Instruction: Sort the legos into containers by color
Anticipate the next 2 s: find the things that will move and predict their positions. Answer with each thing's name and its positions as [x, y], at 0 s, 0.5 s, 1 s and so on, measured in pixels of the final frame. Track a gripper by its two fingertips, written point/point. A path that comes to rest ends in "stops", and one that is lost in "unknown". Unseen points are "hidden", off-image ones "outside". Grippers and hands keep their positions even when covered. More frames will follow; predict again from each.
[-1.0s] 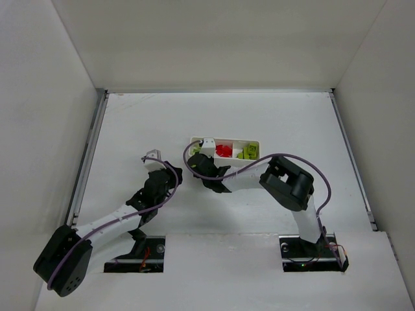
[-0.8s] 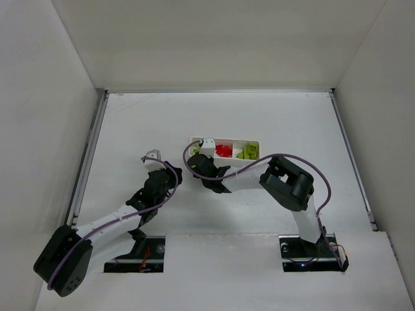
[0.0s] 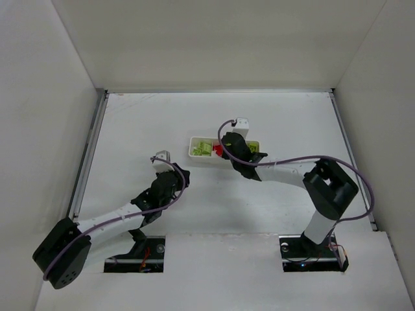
robot's left gripper: [183, 172]/[188, 171] [201, 158]/[206, 157] [220, 144]/[226, 143] [205, 142]/[227, 141] [149, 165]/[171, 155]
robot's right gripper: [225, 145]/[226, 145] [234, 142]/[238, 143] [255, 154]/[259, 155] [264, 151]/[270, 152] [276, 150]/[287, 157]

